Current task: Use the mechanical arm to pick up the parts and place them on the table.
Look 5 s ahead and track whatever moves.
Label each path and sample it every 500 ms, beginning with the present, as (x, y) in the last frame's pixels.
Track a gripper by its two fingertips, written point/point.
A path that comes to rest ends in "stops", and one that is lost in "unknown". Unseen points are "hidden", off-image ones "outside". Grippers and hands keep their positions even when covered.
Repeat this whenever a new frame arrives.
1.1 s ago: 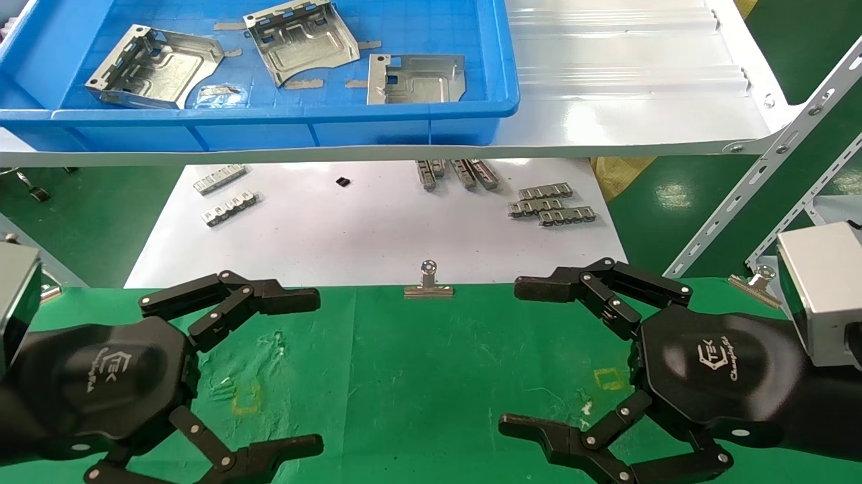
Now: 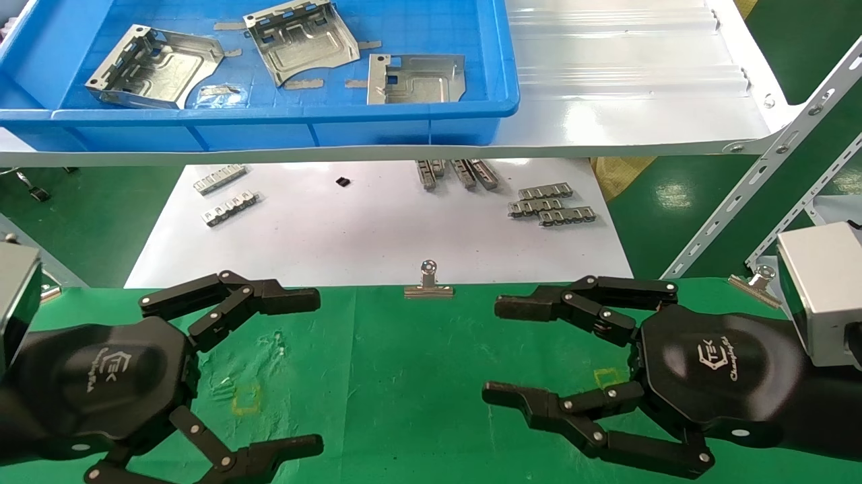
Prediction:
silver sheet-metal housing: (302, 39) (302, 39) (302, 39) (302, 39) (302, 39) (302, 39) (303, 37) (306, 29) (316, 13) (343, 1) (356, 94)
robot's left gripper: (305, 439)/(304, 318) (305, 439)/(304, 318) (305, 437)/(304, 317) (319, 225)/(297, 137) (356, 17)/outside (327, 1)/outside (302, 18)/outside (292, 21)/outside (297, 4)/outside outside (338, 74)/(336, 64)
robot's right gripper: (492, 399)/(499, 306) (484, 366)/(487, 331) (484, 352)/(484, 344) (484, 351)/(484, 345) (484, 351)/(484, 345) (484, 353)/(485, 343) (484, 370)/(488, 328) (493, 403)/(501, 303) (504, 423)/(512, 292) stops

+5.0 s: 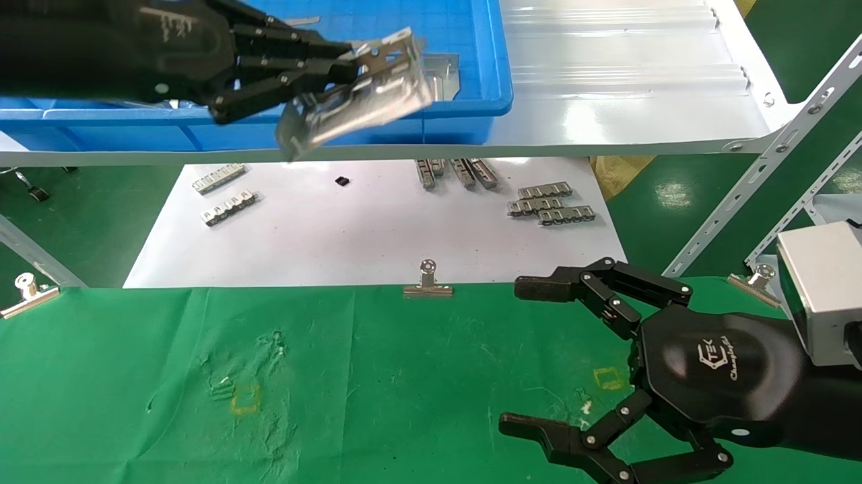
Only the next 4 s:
silver sheet-metal housing: (356, 94) (304, 335) (253, 414) (248, 404) stops
robot's left gripper: (338, 74)/(336, 64) (299, 281)/(299, 271) (253, 356)/(254, 348) (243, 369)/(244, 362) (242, 373)/(243, 359) (256, 388)/(252, 346) (255, 390)/(246, 329) (272, 390)/(262, 318) (288, 391)/(280, 310)

